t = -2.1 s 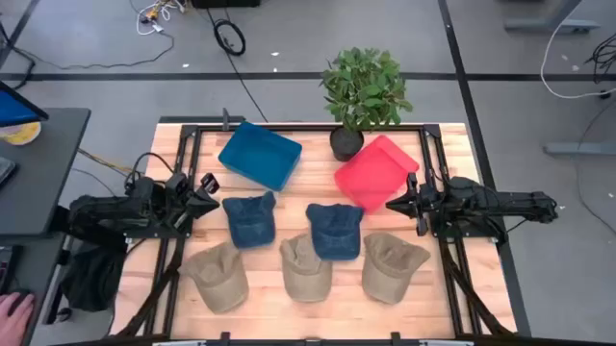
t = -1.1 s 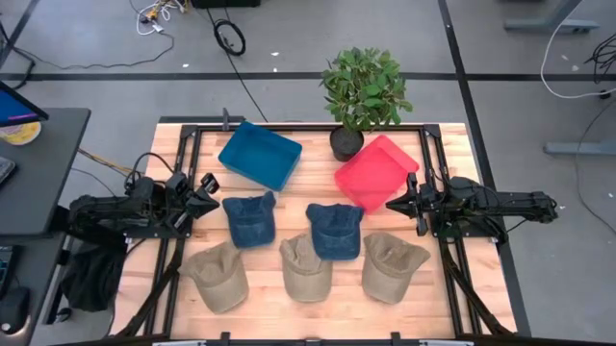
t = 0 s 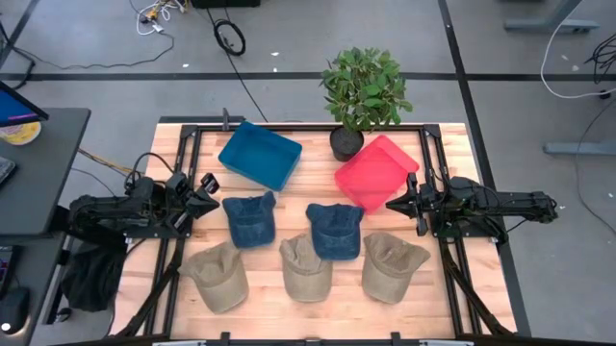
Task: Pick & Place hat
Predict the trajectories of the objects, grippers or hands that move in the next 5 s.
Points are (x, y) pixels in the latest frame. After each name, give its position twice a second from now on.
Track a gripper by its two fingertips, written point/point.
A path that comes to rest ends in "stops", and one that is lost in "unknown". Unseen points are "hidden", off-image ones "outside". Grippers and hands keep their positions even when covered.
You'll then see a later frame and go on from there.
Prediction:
robot's left gripper: (219, 205)/(219, 205) (219, 205)/(219, 205) (219, 205)/(219, 205) (219, 205)/(219, 205) (219, 205)/(219, 205) (219, 205)/(219, 205) (195, 177)/(195, 177) (193, 165)/(193, 165) (203, 168)/(203, 168) stops
robot's right gripper: (387, 207)/(386, 205) (387, 207)/(386, 205) (387, 207)/(386, 205) (387, 207)/(386, 205) (387, 207)/(386, 205) (387, 206)/(387, 203) (407, 189)/(406, 187) (435, 157)/(433, 156) (497, 128)/(495, 126) (554, 73)/(551, 70) (492, 70)/(489, 69)

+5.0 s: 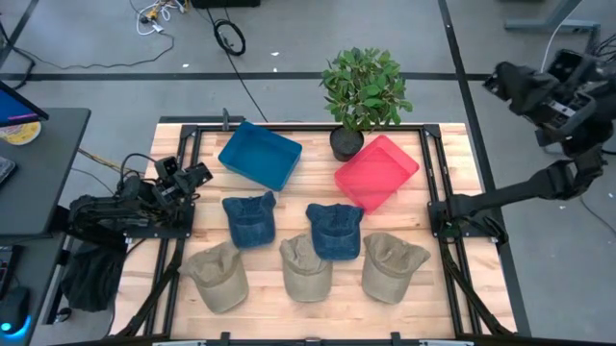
robot's left gripper: (205, 168)/(205, 169) (205, 170)/(205, 170) (205, 176)/(205, 176) (208, 176)/(207, 177) (213, 178)/(213, 178) (213, 178)/(213, 178) (212, 176)/(212, 176) stops
robot's right gripper: (492, 70)/(489, 69) (452, 109)/(448, 108) (441, 192)/(436, 192) (431, 299)/(429, 299) outside outside (387, 319)/(388, 316) (390, 306)/(391, 304) (385, 313)/(388, 302) (383, 315)/(390, 292) (383, 305)/(389, 287)

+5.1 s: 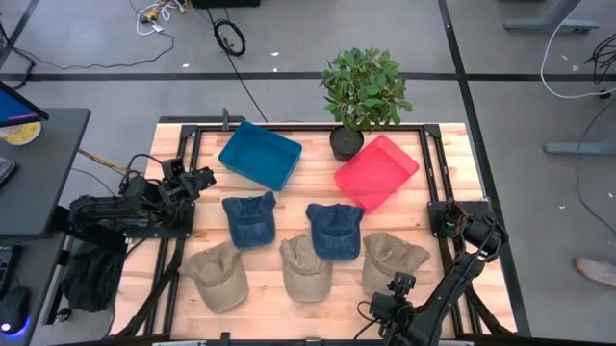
tan baseball cap: (393, 266) (391, 261) (390, 263) (383, 270) (373, 267) (357, 254) (346, 223) (340, 190) (342, 175) (352, 177) (362, 177)
robot's right gripper: (384, 302)/(390, 285) (386, 289)/(387, 287) (388, 289)/(388, 289) (386, 291)/(386, 291) (381, 278)/(381, 278) (374, 257)/(374, 257) (377, 224)/(377, 224) (373, 196)/(373, 196) (368, 178)/(368, 178) (370, 179)/(370, 179) (379, 180)/(379, 180)

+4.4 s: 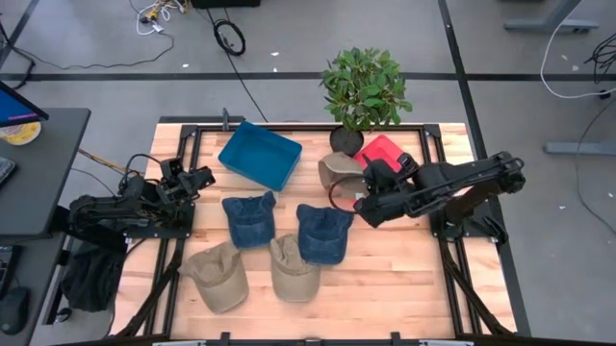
tan baseball cap: (349, 177) (360, 177) (371, 177) (381, 172) (386, 166) (390, 170) (394, 173) stops
red plastic bin: (376, 173) (377, 173) (379, 172) (388, 168) (387, 167) (389, 170) stops
robot's right gripper: (369, 179)/(369, 179) (376, 180)/(376, 180) (387, 178)/(387, 178) (393, 171)/(393, 171) (390, 161)/(390, 161) (405, 170)/(405, 170) (399, 176)/(400, 176) (375, 192)/(382, 184) (378, 190)/(394, 181) (379, 179)/(394, 179) (378, 170)/(393, 172)

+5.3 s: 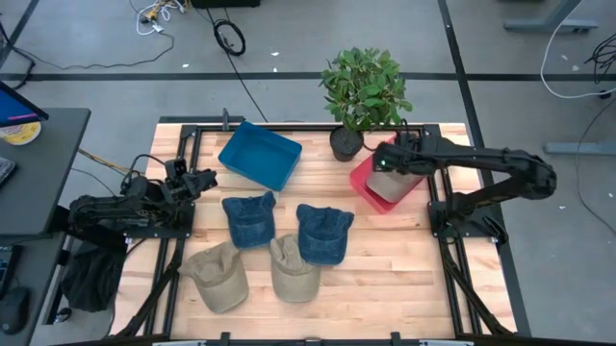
robot's left gripper: (215, 173)/(215, 173) (216, 173)/(216, 173) (216, 172)/(216, 172) (216, 169)/(215, 169) (215, 169)/(215, 169) (215, 169)/(215, 169) (216, 170)/(216, 170) (216, 170)/(216, 170) (215, 167)/(215, 167) (211, 175)/(211, 175) (190, 166)/(190, 166)
robot's right gripper: (388, 162)/(404, 162) (393, 162)/(408, 157) (393, 169)/(406, 162) (377, 184)/(389, 179) (379, 181)/(391, 177) (377, 161)/(389, 159) (366, 146)/(375, 147) (355, 158)/(362, 157) (356, 156)/(363, 156) stops

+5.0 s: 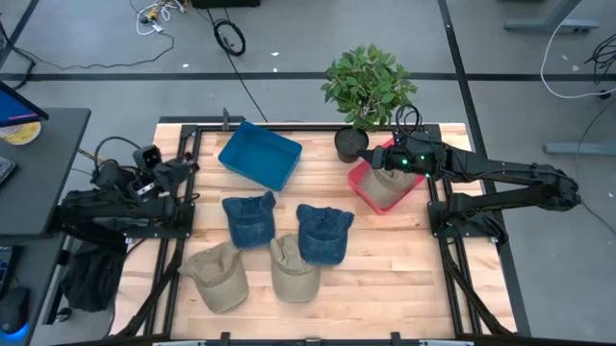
robot's left gripper: (190, 166)/(190, 166) (206, 166)/(206, 166) (179, 180)/(179, 180) (189, 222)/(188, 222) (190, 291)/(190, 291) (219, 341)/(219, 341) outside outside (237, 330)/(237, 330) (237, 332)/(237, 333) (237, 324)/(240, 337)

